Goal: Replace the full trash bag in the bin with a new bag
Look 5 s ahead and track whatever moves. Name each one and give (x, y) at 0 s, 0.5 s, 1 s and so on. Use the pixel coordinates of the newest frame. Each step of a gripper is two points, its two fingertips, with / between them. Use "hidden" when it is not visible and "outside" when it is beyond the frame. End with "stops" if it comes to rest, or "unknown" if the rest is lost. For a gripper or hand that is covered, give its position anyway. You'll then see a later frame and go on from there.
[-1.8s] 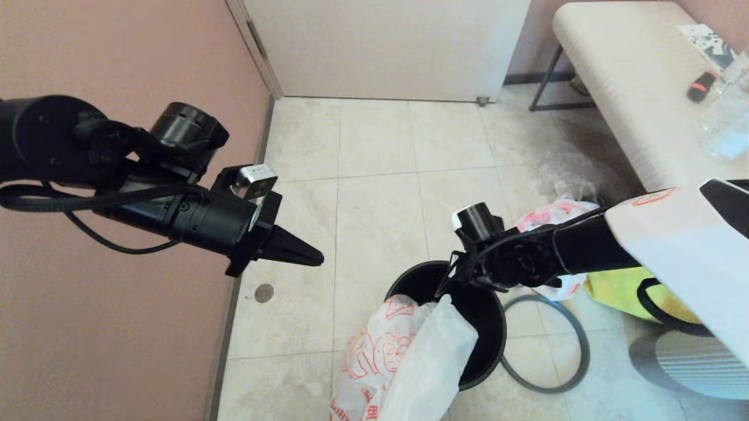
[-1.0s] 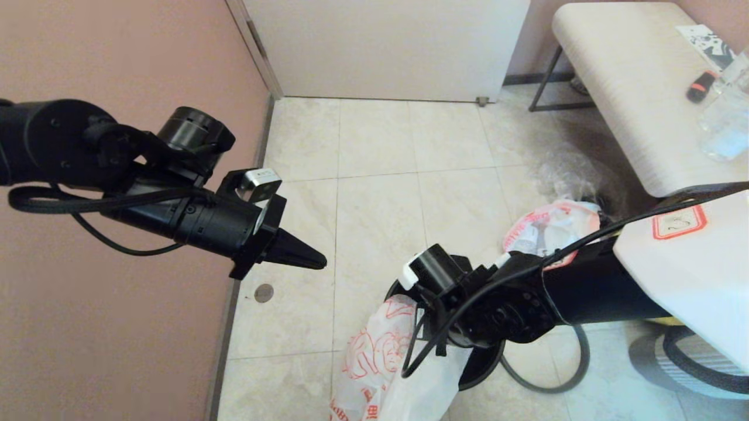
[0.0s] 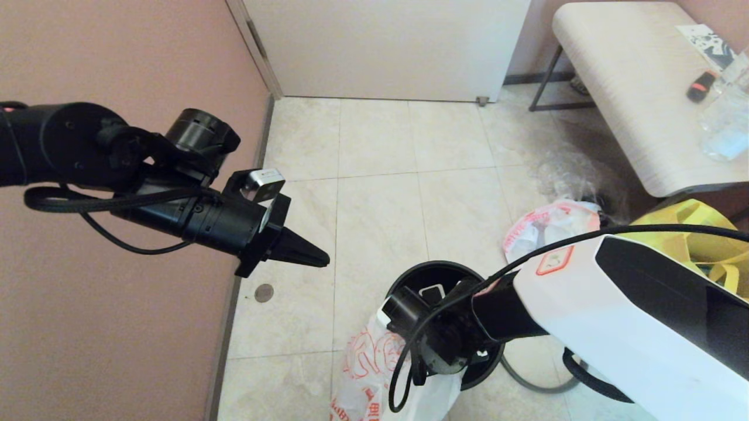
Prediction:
white plastic bag with red print: (394, 373) (394, 374) (394, 377) (398, 371) (408, 361) (419, 364) (428, 372) (435, 379) (433, 386) (430, 391) (428, 391)
black round trash bin: (445, 325) (445, 325) (445, 325) (445, 325) (445, 325) (445, 327) (445, 338) (446, 349) (451, 359) (455, 367) (455, 367)
robot's left gripper: (326, 262)/(326, 262) (323, 259)/(324, 259) (324, 260)/(325, 259) (324, 260)/(325, 259) (325, 259)/(326, 259) (325, 259)/(326, 259) (324, 253)/(324, 253) (319, 249)/(320, 249) stops
robot's right gripper: (428, 355)/(477, 341) (420, 350)/(470, 335) (433, 362)/(466, 349) (449, 352)/(449, 351) (454, 302)/(455, 302) (447, 301)/(448, 301) (451, 311)/(452, 311) (450, 332)/(451, 332) (449, 336)/(450, 336) (449, 344)/(450, 344) (445, 365)/(446, 365)

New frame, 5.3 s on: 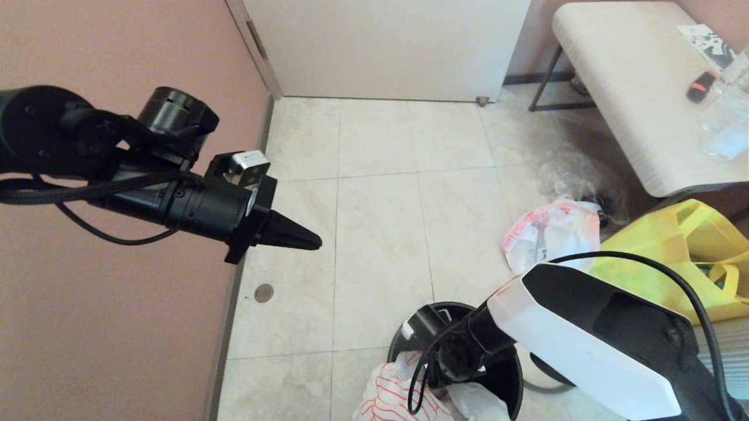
white plastic bag with red print: (427, 392) (429, 387) (430, 383) (425, 380) (412, 378) (405, 377) stops
black round trash bin: (455, 367) (454, 358) (453, 348) (450, 346) (444, 351) stops
robot's right gripper: (452, 368)/(453, 367) (436, 340)/(437, 340) (441, 324)/(441, 324) (461, 353)/(462, 353) (457, 358)/(458, 358) (446, 352)/(457, 349) (450, 356)/(484, 347) (472, 362)/(514, 352) (484, 325)/(485, 325) (472, 318)/(497, 311) (471, 313)/(494, 303)

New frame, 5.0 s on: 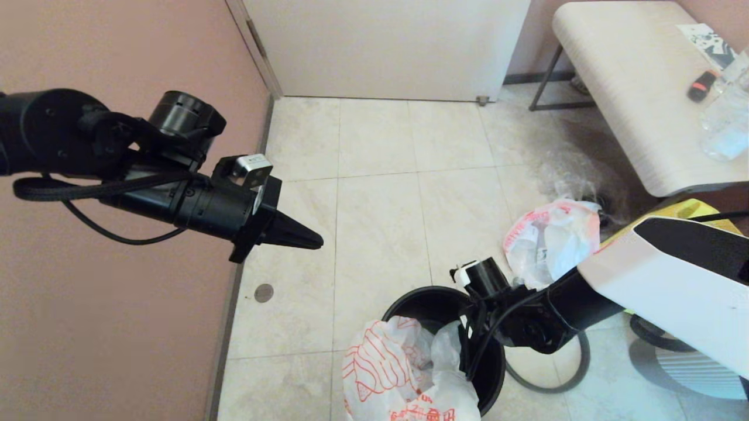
white plastic bag with red print: (405, 377) (389, 356) (374, 336) (361, 319) stops
black round trash bin: (441, 354) (426, 331) (411, 308) (399, 289) stops
robot's left gripper: (320, 244)/(320, 243) (320, 245)/(321, 245) (320, 247)/(321, 246) (322, 248)/(322, 247) (322, 250)/(323, 250) (312, 310)/(312, 309) (285, 334)/(286, 334) (288, 350)/(298, 348) (299, 366)/(333, 360) (297, 368)/(338, 366) (263, 369)/(307, 381)
robot's right gripper: (471, 313)/(494, 303) (475, 304)/(477, 303) (456, 275)/(457, 274) (444, 259)/(446, 258) (435, 277)/(462, 267) (458, 319)/(478, 312) (443, 332)/(444, 331) (434, 341)/(435, 340) (434, 333)/(435, 333) (439, 314)/(439, 314) (441, 309)/(442, 309)

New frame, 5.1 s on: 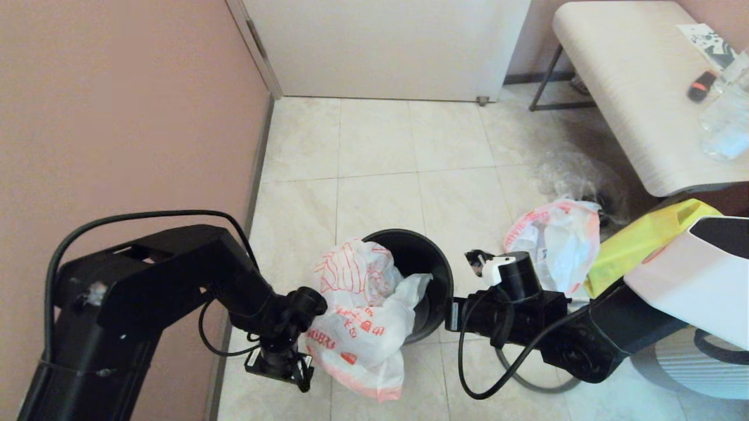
white plastic bag with red print: (359, 318) (362, 318) (364, 317) (364, 318) (364, 318) (364, 318) (365, 314) (366, 305) (367, 294) (361, 288) (351, 286)
black round trash bin: (398, 288) (398, 288) (398, 288) (398, 288) (398, 288) (398, 288) (398, 288) (399, 284) (401, 278) (393, 276) (377, 280)
robot's left gripper: (259, 370)/(303, 384) (269, 349)/(307, 371) (303, 315)/(335, 343) (299, 354)/(329, 391) (316, 365)/(345, 406) (337, 359)/(366, 401) (346, 347)/(375, 387) (354, 351)/(368, 368) (361, 345)/(362, 346) (364, 294)/(365, 294) (359, 321)/(360, 322)
robot's right gripper: (441, 308)/(442, 308) (441, 308)/(442, 308) (442, 307)/(443, 307) (442, 306)/(442, 306) (443, 301)/(444, 301) (446, 284)/(447, 284) (454, 261)/(455, 261) (455, 259)/(456, 259) (455, 260)/(455, 260) (459, 270)/(460, 271) (465, 267)/(465, 267)

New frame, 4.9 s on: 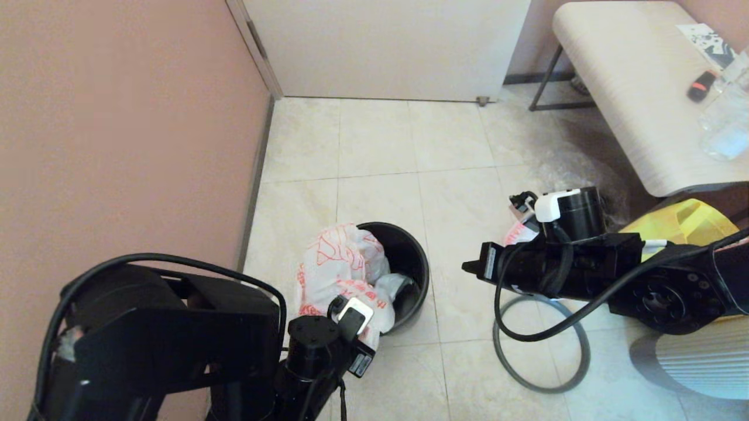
white plastic bag with red print: (349, 288) (363, 278) (373, 271) (377, 268) (386, 265) stops
black round trash bin: (376, 280) (389, 281) stops
robot's left gripper: (359, 320)/(360, 320) (375, 274)/(376, 275) (403, 232)/(404, 232) (440, 239)/(440, 239) (459, 231)/(463, 233) (452, 242)/(482, 258) (424, 250)/(467, 266) (369, 258)/(370, 258) (356, 241)/(357, 241) (348, 245)/(349, 245) (326, 311)/(327, 311)
robot's right gripper: (465, 266)/(466, 267) (464, 265)/(465, 265) (483, 257)/(483, 258) (524, 254)/(524, 254) (547, 230)/(548, 231) (546, 231)/(547, 232) (527, 240)/(527, 241) (496, 266)/(497, 266) (475, 281)/(476, 282) (460, 296)/(461, 296) (436, 288)/(437, 289)

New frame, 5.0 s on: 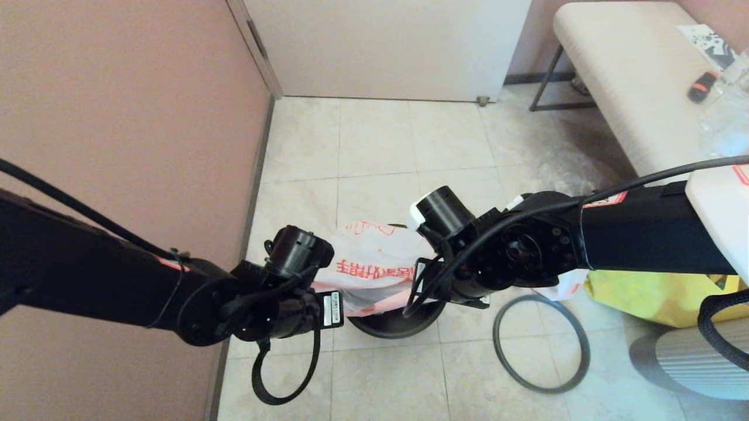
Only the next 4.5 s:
robot's left gripper: (326, 311)/(327, 311) (328, 326)/(340, 321) (300, 317)/(330, 298) (291, 307)/(329, 290) (295, 288)/(325, 278) (319, 286)/(320, 286) (346, 277)/(347, 277) (348, 262)/(349, 262) (348, 268)/(349, 268) (348, 269)/(349, 269)
robot's right gripper: (436, 288)/(437, 289) (446, 273)/(447, 273) (450, 262)/(451, 263) (451, 258)/(452, 258) (457, 250)/(458, 250) (461, 251)/(462, 251) (458, 266)/(459, 267) (446, 290)/(447, 291) (438, 283)/(466, 300) (435, 277)/(471, 300)

